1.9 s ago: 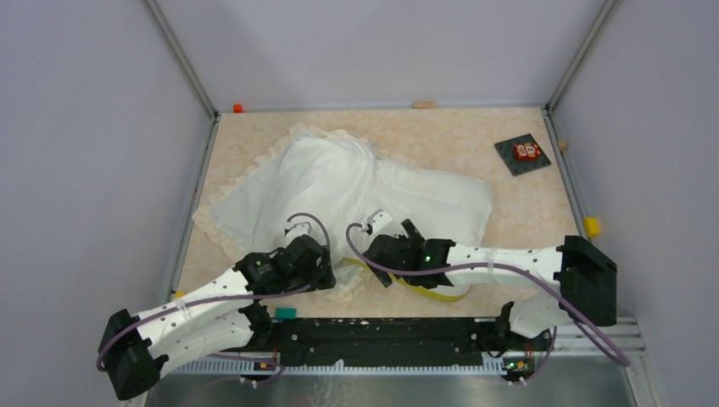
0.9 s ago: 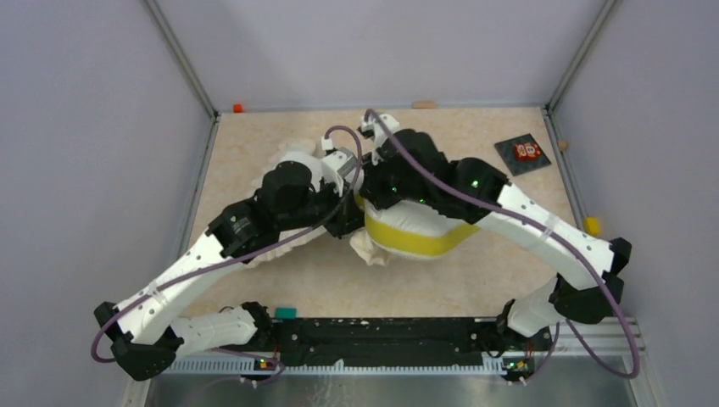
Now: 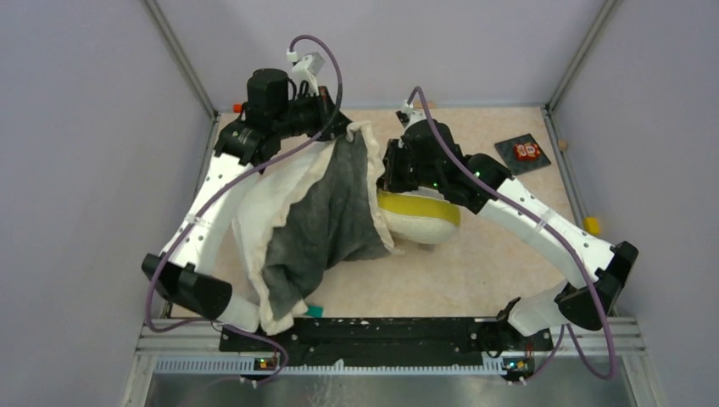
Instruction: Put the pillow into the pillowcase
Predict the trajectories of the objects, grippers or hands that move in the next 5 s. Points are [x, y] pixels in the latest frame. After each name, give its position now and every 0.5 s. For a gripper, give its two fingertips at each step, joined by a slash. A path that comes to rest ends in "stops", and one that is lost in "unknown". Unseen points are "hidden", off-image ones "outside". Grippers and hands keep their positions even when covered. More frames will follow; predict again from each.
white pillow with yellow band: [401, 199] [404, 214] [413, 228] [413, 235] [413, 236] [411, 236] [435, 185] [494, 110] [424, 93] [342, 147] [324, 181]
white and grey ruffled pillowcase: [311, 221] [321, 197] [337, 205] [325, 196] [324, 196] [325, 196] [363, 197] [407, 169] [394, 149] [372, 177] [363, 188]
robot's left gripper: [354, 125]/[354, 125] [358, 124]/[367, 122] [359, 131]/[387, 132] [367, 205]/[396, 214] [367, 219]/[393, 228] [388, 223]/[388, 223] [459, 163]/[459, 163] [492, 97]/[492, 97] [420, 116]/[420, 116] [324, 191]/[324, 191] [313, 225]/[313, 225]
robot's right gripper: [370, 181]/[371, 181] [384, 161]/[384, 161] [414, 155]/[432, 161] [437, 162]/[461, 168] [451, 227]/[476, 237] [443, 243]/[450, 249] [443, 163]/[444, 164] [485, 89]/[486, 90] [420, 50]/[421, 51] [307, 148]/[309, 148] [295, 156]/[319, 146]

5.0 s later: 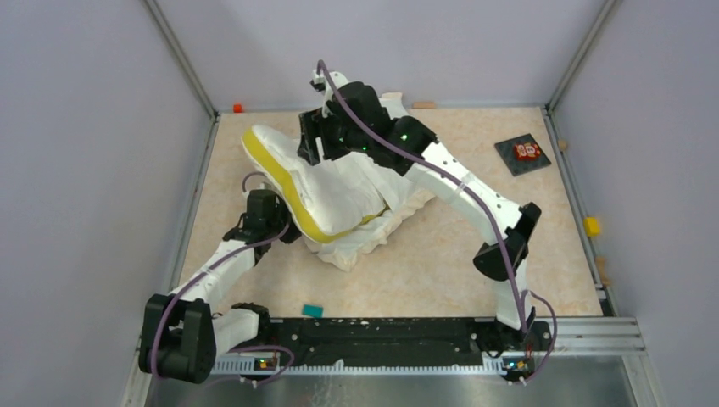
white pillow with yellow band: [324, 183] [323, 185] [323, 182] [318, 164] [338, 116] [366, 60] [397, 51] [406, 63] [424, 74] [402, 72] [445, 67]
white and grey ruffled pillowcase: [363, 189] [363, 189] [363, 186] [362, 177] [367, 161] [374, 143] [392, 145] [426, 123] [404, 148] [398, 157] [402, 137]
robot's left gripper: [312, 225]/[312, 225] [311, 228]/[311, 228] [310, 224]/[310, 224] [304, 202]/[304, 202] [285, 90]/[285, 90] [334, 28]/[334, 28] [376, 10]/[376, 10] [393, 48]/[393, 48] [386, 27]/[386, 27] [370, 17]/[370, 17] [393, 35]/[393, 35]
robot's right gripper: [301, 152]/[324, 142] [360, 161]/[380, 151] [351, 158]/[367, 148] [362, 132]/[363, 132] [368, 94]/[369, 94] [364, 78]/[365, 78] [400, 76]/[401, 76] [432, 51]/[433, 51] [428, 71]/[429, 71] [419, 64]/[419, 64] [429, 59]/[430, 59]

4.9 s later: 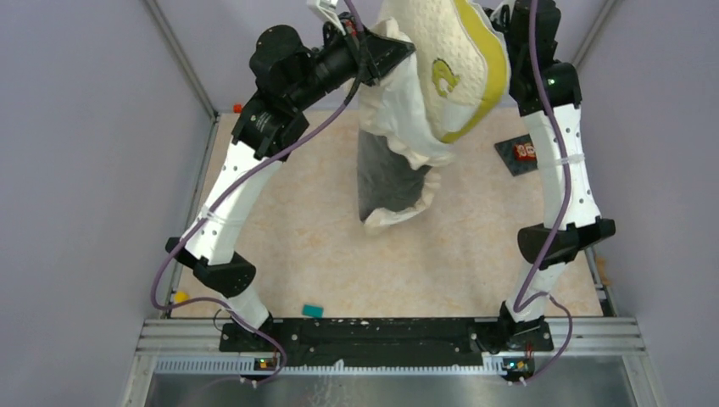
white pillow with yellow band: [446, 65] [443, 73] [448, 82] [411, 85] [393, 90] [386, 126] [377, 176] [368, 200] [368, 200] [368, 199] [377, 201]
white and grey ruffled pillowcase: [401, 133] [407, 154] [425, 155] [423, 165] [414, 158] [425, 172] [429, 193] [418, 205] [418, 205] [418, 205] [425, 206]
robot's left gripper: [407, 41]/[407, 41] [413, 50]/[413, 50] [422, 59]/[422, 59] [386, 43]/[386, 43] [360, 37]/[360, 37] [374, 55]/[374, 55] [313, 159]/[317, 157] [292, 189]/[317, 178] [309, 173]/[329, 161] [329, 166]/[329, 166] [352, 166]/[352, 166]
robot's right gripper: [441, 47]/[442, 48] [447, 55]/[447, 55] [455, 57]/[455, 57] [448, 62]/[448, 62] [439, 72]/[440, 72] [432, 74]/[433, 74] [383, 148]/[383, 148] [376, 191]/[377, 191] [353, 150]/[372, 144] [377, 155]/[379, 155] [354, 145]/[354, 145]

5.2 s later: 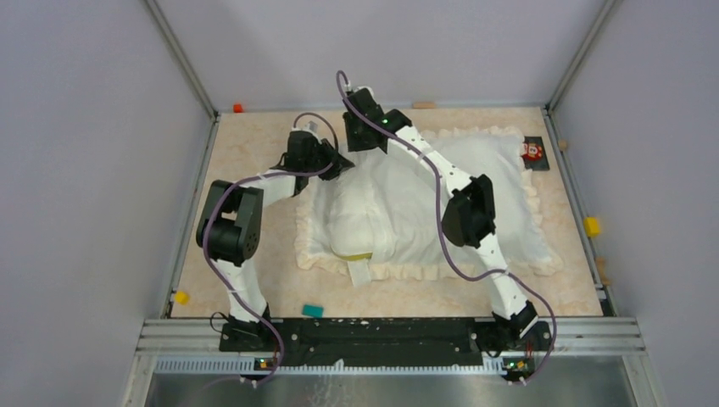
white pillow with yellow band: [383, 202] [383, 202] [385, 203] [389, 205] [394, 208] stops
robot's left gripper: [350, 168]/[354, 165] [326, 182]/[343, 171] [341, 223]/[352, 218] [358, 224]/[358, 224] [352, 233]/[358, 231] [326, 181]/[345, 169] [348, 177]/[352, 174] [352, 175]/[352, 175] [365, 174]/[365, 174] [366, 171]/[370, 168] [328, 183]/[345, 172]
robot's right gripper: [349, 148]/[357, 147] [367, 184]/[381, 181] [374, 228]/[387, 224] [354, 224]/[354, 224] [350, 237]/[361, 232] [360, 161]/[378, 158] [354, 163]/[373, 157] [371, 161]/[380, 160] [360, 150]/[361, 150] [359, 156]/[363, 156] [348, 161]/[373, 155]

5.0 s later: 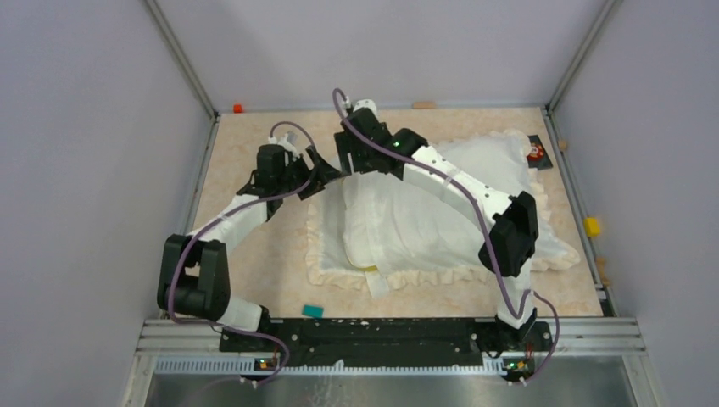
white and grey ruffled pillowcase: [438, 211] [438, 211] [441, 211] [442, 214] [446, 221] [454, 227] stops
robot's left gripper: [325, 186]/[342, 174] [310, 207]/[329, 194] [313, 211]/[330, 200] [343, 219]/[354, 214] [357, 229]/[369, 223] [373, 235]/[388, 230] [393, 240]/[406, 236] [393, 241]/[393, 241] [374, 246]/[374, 246] [375, 253]/[385, 250] [389, 252]/[394, 250]
robot's right gripper: [346, 167]/[372, 160] [349, 214]/[373, 200] [366, 205]/[367, 204] [372, 185]/[373, 185] [383, 202]/[384, 202] [385, 198]/[386, 197] [386, 193]/[387, 193] [397, 193]/[398, 193] [396, 197]/[398, 197] [387, 203]/[388, 202] [387, 201]/[388, 200]

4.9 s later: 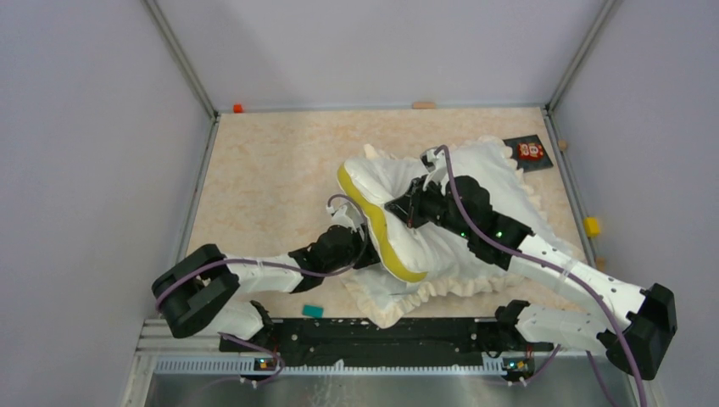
white pillow with yellow band: [407, 217] [411, 218] [407, 229] [405, 233] [404, 226] [407, 215] [407, 214] [407, 220] [406, 221] [407, 222] [416, 229]
robot's left gripper: [379, 254]/[394, 250] [374, 247]/[374, 247] [349, 252]/[349, 252] [350, 247]/[350, 247] [349, 246]/[349, 246] [354, 235]/[354, 235] [348, 227]/[348, 227] [346, 243]/[346, 243] [341, 251]/[341, 251] [340, 250]/[340, 250] [345, 255]/[347, 254]
robot's right gripper: [387, 203]/[388, 203] [396, 200]/[397, 199] [378, 218]/[393, 210] [368, 266]/[382, 249] [384, 276]/[388, 270] [378, 231]/[379, 231] [361, 245]/[376, 238] [341, 196]/[362, 186] [333, 186]/[354, 175] [359, 194]/[360, 194] [367, 189]/[369, 189]

